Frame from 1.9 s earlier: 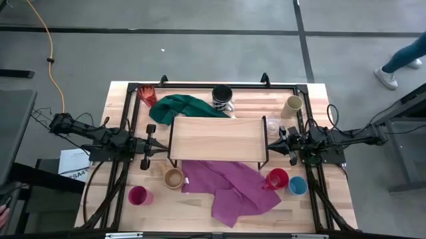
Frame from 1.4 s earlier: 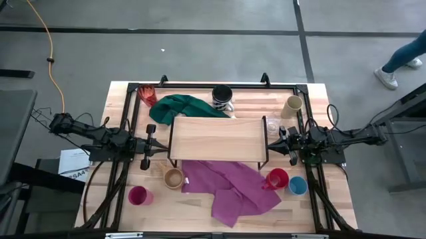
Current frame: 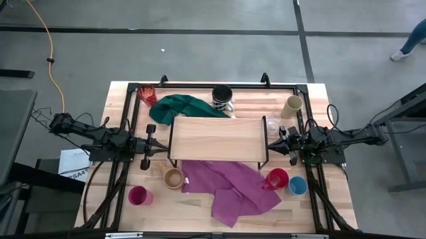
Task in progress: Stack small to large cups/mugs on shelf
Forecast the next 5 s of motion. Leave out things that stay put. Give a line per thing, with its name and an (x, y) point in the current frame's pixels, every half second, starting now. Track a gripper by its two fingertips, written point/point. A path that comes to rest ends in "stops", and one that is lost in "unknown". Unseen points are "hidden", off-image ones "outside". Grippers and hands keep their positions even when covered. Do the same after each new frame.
robot's left gripper: (169, 150)/(169, 151) (169, 151)/(169, 151) (158, 140)/(158, 141) (134, 123)/(134, 124) (126, 116)/(126, 117) (144, 127)/(143, 128) (157, 137)/(156, 138) (157, 148)/(157, 148) (138, 163)/(137, 164) (126, 182)/(125, 182) (128, 181)/(127, 183)

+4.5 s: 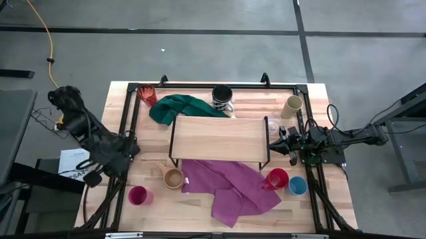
pink plastic cup: (140, 196) (140, 196) (140, 196) (140, 196) (140, 196) (140, 196) (140, 196) (140, 196) (140, 197) (144, 193) (154, 178)
robot's left gripper: (126, 182)/(125, 182) (128, 181)/(127, 183) (135, 183)/(132, 188) (137, 183)/(134, 189) (140, 185)/(138, 190) (142, 186)/(140, 191) (144, 185)/(142, 190) (144, 186)/(143, 191) (142, 189)/(142, 190) (148, 188)/(148, 188) (153, 166)/(153, 166)

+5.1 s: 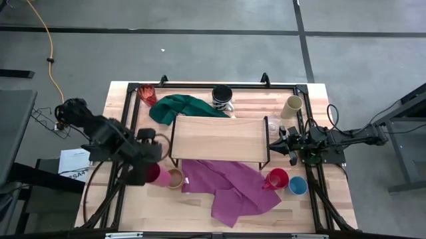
pink plastic cup: (156, 175) (166, 156) (170, 147) (181, 147) (183, 137) (181, 138) (180, 141) (178, 141) stops
robot's left gripper: (156, 162)/(156, 162) (163, 143)/(163, 143) (167, 136)/(167, 136) (179, 135)/(179, 135) (180, 126)/(180, 126) (180, 127)/(180, 127) (180, 130)/(180, 130) (179, 131)/(179, 131) stops

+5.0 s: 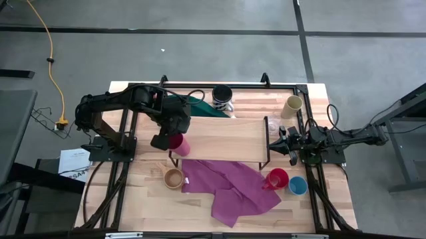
pink plastic cup: (178, 144) (178, 144) (178, 144) (178, 144) (177, 143) (176, 143) (184, 140) (199, 134) stops
wooden shelf with black legs: (220, 139) (220, 139) (220, 139) (220, 139) (220, 139) (220, 136) (222, 130) stops
robot's left gripper: (179, 133)/(179, 133) (179, 132)/(179, 133) (179, 132)/(178, 133) (181, 130)/(179, 133) (189, 109)/(187, 114) (161, 71)/(161, 77) (165, 72)/(165, 78) (167, 76)/(167, 82) (167, 80)/(166, 85) (167, 82)/(167, 87) (162, 81)/(162, 87)
robot's right gripper: (266, 148)/(266, 148) (266, 148)/(266, 148) (266, 148)/(266, 148) (266, 148)/(266, 148) (266, 148)/(266, 148) (266, 147)/(266, 147) (274, 126)/(274, 126) (273, 128)/(273, 128) (297, 110)/(297, 110) (334, 96)/(334, 96) (289, 91)/(289, 91)

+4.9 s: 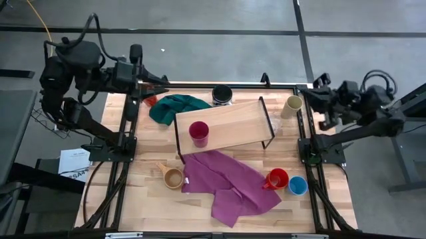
robot's left gripper: (167, 84)/(167, 89) (130, 76)/(130, 82) (141, 96)/(141, 101) (147, 107)/(147, 111) (155, 111)/(156, 115) (157, 114)/(157, 118) stops
robot's right gripper: (296, 91)/(296, 91) (277, 88)/(277, 88) (273, 88)/(273, 88) (281, 92)/(281, 92) (280, 90)/(280, 90) (280, 89)/(280, 89) (292, 105)/(292, 105) (291, 105)/(294, 105) (287, 104)/(290, 103) stops

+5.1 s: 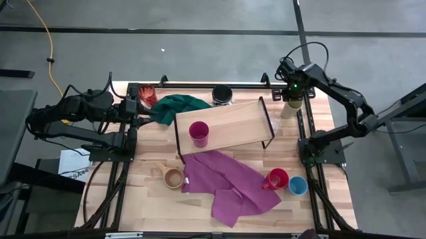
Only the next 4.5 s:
tall beige cup: (292, 107) (292, 107) (292, 107) (292, 107) (292, 107) (292, 107) (292, 105) (291, 99) (281, 85) (272, 70)
robot's right gripper: (286, 101)/(289, 101) (285, 101)/(289, 101) (286, 101)/(290, 101) (284, 103)/(288, 103) (284, 103)/(287, 103) (284, 104)/(286, 104) (285, 103)/(286, 103) (288, 99)/(288, 99) (287, 89)/(287, 89) (278, 71)/(278, 71)

